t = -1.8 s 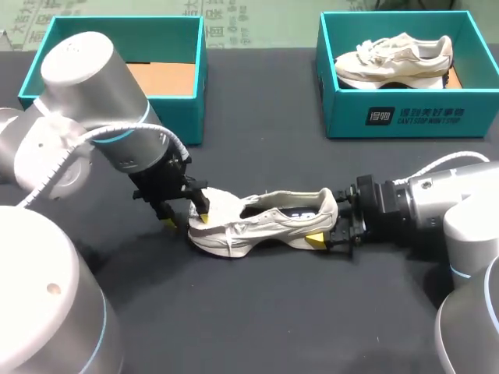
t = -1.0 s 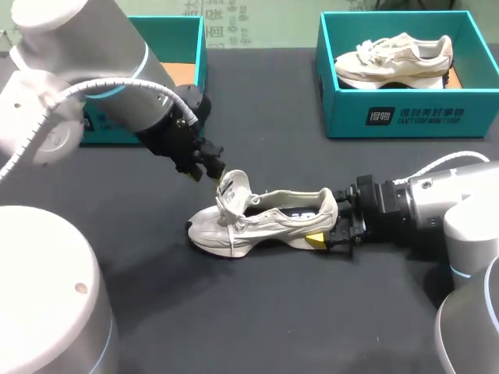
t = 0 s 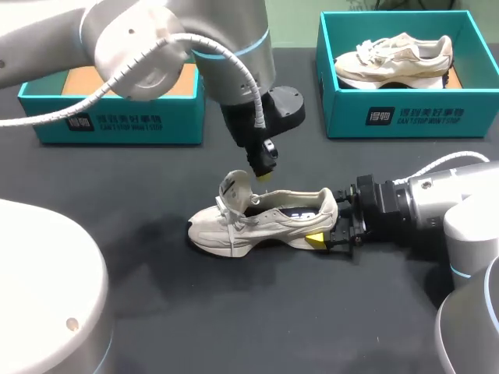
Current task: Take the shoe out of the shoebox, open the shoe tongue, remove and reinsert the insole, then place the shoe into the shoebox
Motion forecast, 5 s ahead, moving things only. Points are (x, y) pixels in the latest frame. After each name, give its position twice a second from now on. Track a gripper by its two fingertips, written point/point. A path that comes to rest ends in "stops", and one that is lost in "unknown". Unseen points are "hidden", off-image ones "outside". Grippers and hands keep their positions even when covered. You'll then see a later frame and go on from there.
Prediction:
robot's left gripper: (264, 177)/(264, 177) (273, 185)/(273, 185) (286, 189)/(286, 189) (301, 203)/(301, 203) (293, 218)/(293, 218) (284, 228)/(284, 228) (278, 225)/(280, 237) (276, 222)/(278, 235) (274, 220)/(276, 230) (274, 221)/(275, 225) (276, 222)/(277, 223)

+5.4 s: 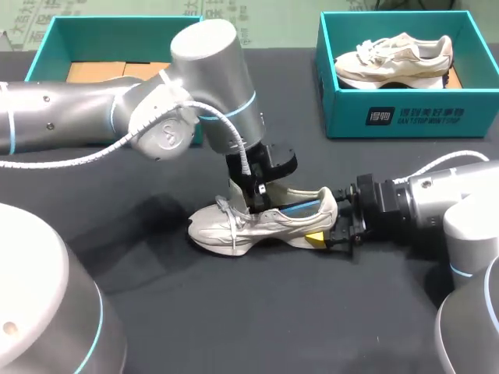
black and blue insole: (269, 217) (269, 213) (269, 206) (277, 200) (288, 199) (288, 199) (288, 199) (288, 199) (291, 197) (301, 188) (323, 158)
robot's left gripper: (270, 217)/(270, 218) (271, 209)/(271, 210) (275, 196)/(275, 197) (295, 189)/(295, 190) (301, 180)/(308, 203) (302, 179)/(311, 204) (305, 183)/(313, 203) (305, 183)/(312, 201) (314, 187)/(316, 193) (326, 182)/(327, 184) (349, 147)/(350, 149)

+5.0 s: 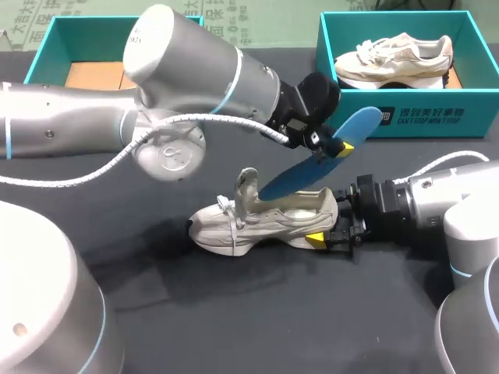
black and blue insole: (323, 158) (328, 143) (322, 132) (290, 121) (257, 111) (249, 105) (241, 98) (234, 93) stops
robot's left gripper: (349, 147)/(350, 149) (353, 131)/(354, 133) (348, 118)/(348, 119) (302, 98)/(302, 100) (279, 88)/(279, 89) (270, 76)/(270, 77) (267, 60)/(267, 61) (256, 60)/(255, 61) stops
robot's right gripper: (308, 237)/(307, 207) (308, 237)/(307, 207) (308, 237)/(307, 207) (308, 237)/(307, 207) (308, 237)/(307, 207) (308, 237)/(307, 207) (308, 237)/(307, 207) (308, 237)/(307, 207) (309, 239)/(309, 207) (326, 240)/(327, 207) (335, 233)/(335, 201)

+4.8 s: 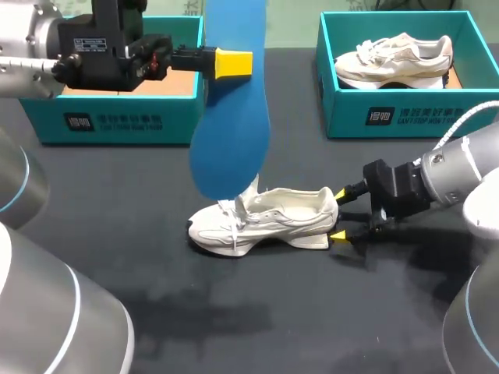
white sneaker: (263, 221) (263, 221) (263, 221) (263, 221) (263, 221) (263, 221) (263, 221) (263, 221) (264, 221) (271, 214) (275, 214)
robot's right gripper: (334, 238)/(334, 205) (334, 233)/(336, 200) (331, 234)/(333, 201) (331, 224)/(331, 188) (321, 220)/(320, 183) (307, 208)/(306, 171) (292, 210)/(290, 174) (283, 210)/(281, 186) (283, 201)/(283, 199) (294, 198)/(295, 196) (292, 202)/(295, 201)

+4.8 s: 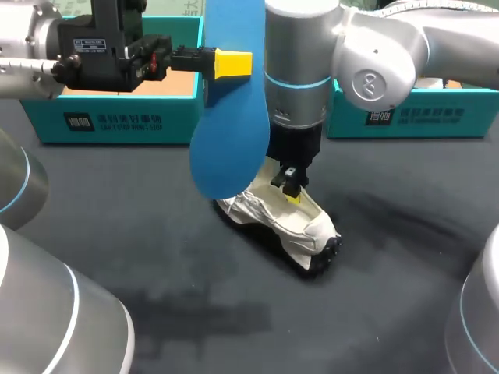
white sneaker: (275, 213) (274, 217) (272, 221) (271, 223) stops
black and blue insole: (232, 92) (232, 92) (232, 92) (232, 91) (232, 89) (232, 87) (232, 63) (232, 33) (234, 33) (229, 58) (223, 79)
robot's left gripper: (253, 60)/(253, 60) (253, 60)/(253, 60) (253, 60)/(253, 60) (253, 60)/(253, 60) (253, 60)/(253, 60) (253, 60)/(253, 60) (248, 32)/(248, 34) (249, 12)/(249, 16) (249, 39)/(249, 43) (247, 73)/(246, 77) (232, 97)/(232, 99)
robot's right gripper: (294, 202)/(296, 200) (292, 204)/(294, 203) (283, 215)/(285, 215) (284, 223)/(287, 223) (279, 223)/(294, 223) (292, 205)/(324, 212) (297, 186)/(321, 200) (313, 184)/(327, 202) (314, 151)/(326, 179) (316, 143)/(327, 173) (315, 117)/(323, 152)

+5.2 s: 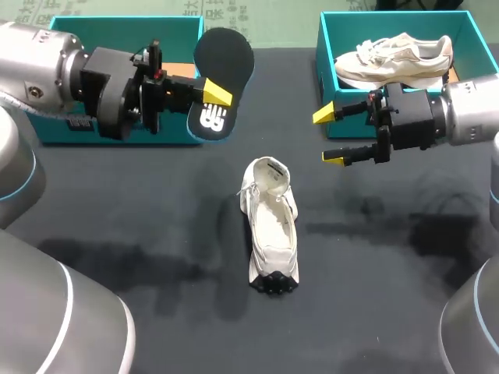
black and blue insole: (221, 83) (229, 97) (240, 113) (256, 121) (264, 123) (267, 122) (273, 122) (276, 124) (275, 123) (275, 124) (276, 134)
robot's left gripper: (231, 102)/(231, 104) (240, 119)/(239, 121) (254, 135)/(253, 137) (270, 144)/(270, 145) (278, 138)/(278, 140) (283, 141)/(283, 142) (291, 138)/(291, 140) (295, 141)/(295, 143) (295, 141)/(294, 143) (296, 143)/(295, 148) (263, 116)/(255, 151)
robot's right gripper: (314, 119)/(323, 153) (331, 101)/(334, 139) (335, 93)/(337, 131) (319, 84)/(320, 120) (304, 88)/(305, 123) (293, 91)/(294, 126) (283, 97)/(285, 131) (275, 108)/(276, 123) (274, 110)/(274, 119) (274, 113)/(274, 116) (275, 123)/(275, 126)

